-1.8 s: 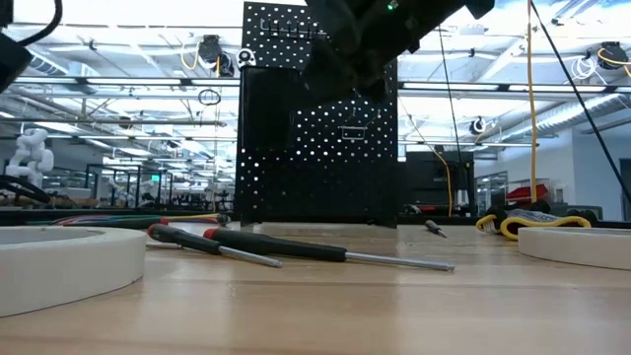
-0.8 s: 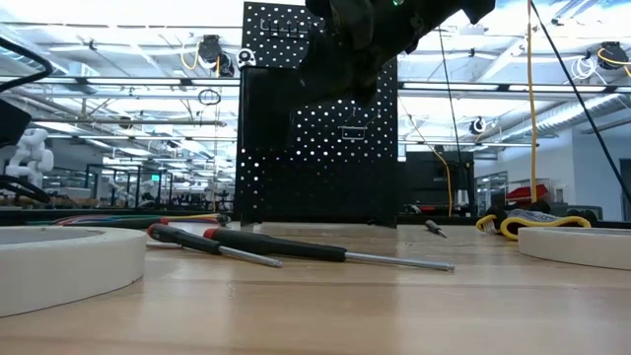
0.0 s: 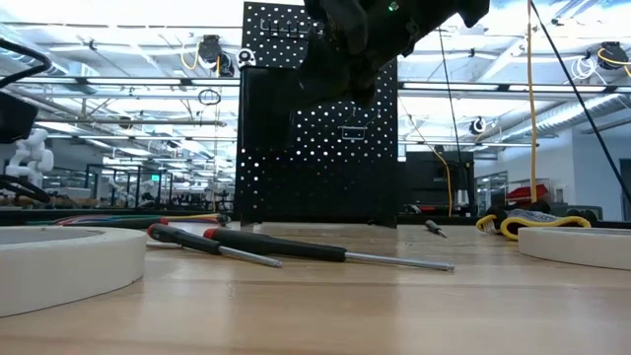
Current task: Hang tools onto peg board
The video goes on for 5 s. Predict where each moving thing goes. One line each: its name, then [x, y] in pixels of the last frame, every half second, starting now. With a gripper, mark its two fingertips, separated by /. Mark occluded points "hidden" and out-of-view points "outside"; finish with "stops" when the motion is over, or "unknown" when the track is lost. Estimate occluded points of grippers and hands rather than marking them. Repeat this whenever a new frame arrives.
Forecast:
silver combination wrench: hidden hidden hidden [61, 218] [98, 186] [158, 133] [219, 79] [248, 42] [248, 30] [250, 33] [265, 29]
robot's left gripper: outside outside [0, 225]/[2, 225] [53, 219]/[55, 218] [108, 187]/[110, 186] [190, 121]/[191, 119] [241, 74]/[241, 73] [260, 31]/[260, 31] [264, 11]/[264, 11] [259, 18]/[259, 15] [233, 26]/outside
robot's right gripper: [278, 107]/[278, 107] [278, 110]/[278, 110] [277, 111]/[277, 111] [273, 112]/[273, 112] [258, 92]/[258, 92] [256, 85]/[257, 90] [244, 51]/[255, 87] outside/[239, 38] [235, 12]/[237, 23] [236, 19]/[236, 20] [253, 13]/[253, 15]

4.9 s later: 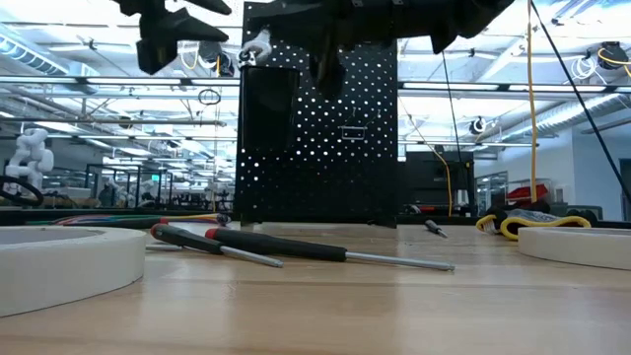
silver combination wrench: [264, 30] [266, 26] [267, 29] [271, 37] [267, 44] [232, 30] hidden hidden hidden hidden hidden
robot's left gripper: [228, 37]/[231, 14] [262, 34]/outside [289, 23]/outside [300, 35]/[303, 18] [299, 22]/[299, 22] [251, 30]/[251, 30] outside outside outside outside outside
robot's right gripper: [251, 19]/[251, 20] [252, 10]/[252, 12] [253, 17]/[253, 18] [255, 28]/[255, 29] [254, 22]/[256, 35] [264, 44]/[264, 51] outside outside outside outside outside

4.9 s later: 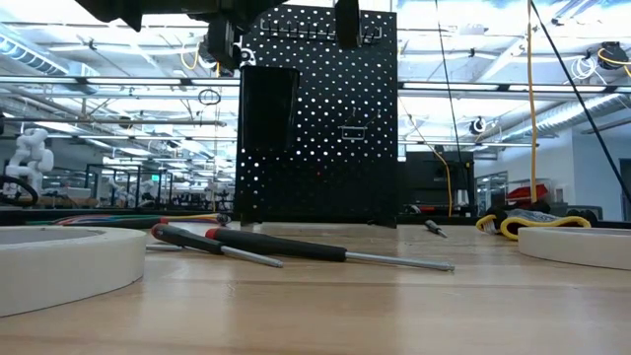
silver combination wrench: hidden hidden [322, 3] hidden hidden hidden [276, 0] [275, 0] [274, 1] [258, 7] [247, 25]
robot's left gripper: outside outside outside outside outside outside outside outside outside [265, 0]/outside [258, 31]/[258, 31]
robot's right gripper: outside outside outside outside outside outside outside outside outside outside outside/[318, 12]

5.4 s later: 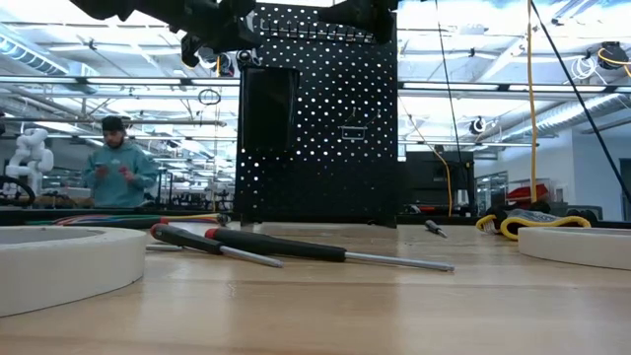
robot's left gripper: [259, 43]/[259, 43] [259, 46]/[260, 46] [259, 48]/[260, 47] [256, 51]/[264, 44] [251, 32]/[259, 23] [255, 27]/[255, 14] [217, 90]/[213, 79] [215, 114]/[211, 106] [214, 138]/[211, 131] [209, 144]/[207, 137] [211, 145]/[210, 138]
robot's right gripper: outside/[319, 16] outside/[319, 17] outside/[319, 17] outside/[319, 17] outside/[318, 14] outside/[317, 17] [304, 38]/[312, 64] [412, 143]/[423, 154] [424, 174]/[446, 176] [427, 197]/[453, 199] [419, 210]/[446, 216]

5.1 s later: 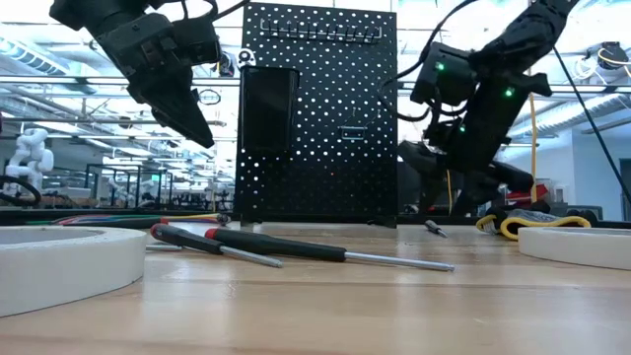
small black and red screwdriver: [435, 228] [435, 228] [424, 220] [355, 124] [327, 43] [323, 5] [324, 0] [319, 1] [309, 2] [297, 6] [279, 15]
robot's left gripper: [211, 145]/[210, 138] [212, 144]/[211, 138] [222, 121]/[219, 111] [246, 56]/[244, 42] [250, 35]/[250, 13] [255, 2]/outside outside outside outside outside outside
robot's right gripper: [423, 213]/[451, 219] [433, 239]/[452, 241] [429, 225]/[432, 225] [358, 139]/[360, 141] [311, 41]/[313, 44] outside outside outside outside outside outside/[319, 7]

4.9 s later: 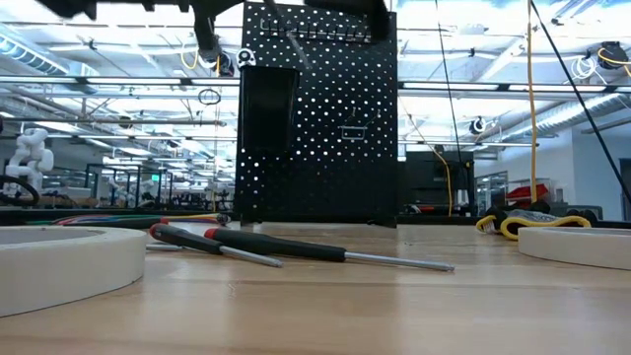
small black and red screwdriver: [279, 18] [279, 2] [323, 2] [347, 9] [366, 19] [374, 16] [368, 21] [368, 28] [369, 47] stops
robot's left gripper: outside outside outside outside outside outside outside outside [362, 3]/outside outside outside
robot's right gripper: outside/[303, 1] [345, 22]/[355, 34] [368, 54]/[379, 62] [408, 52]/[418, 59] [416, 56]/[427, 64] [417, 55]/[428, 62] [417, 55]/[428, 62] [417, 55]/[427, 62] [417, 55]/[427, 62] [416, 55]/[426, 62] [370, 43]/[373, 54]

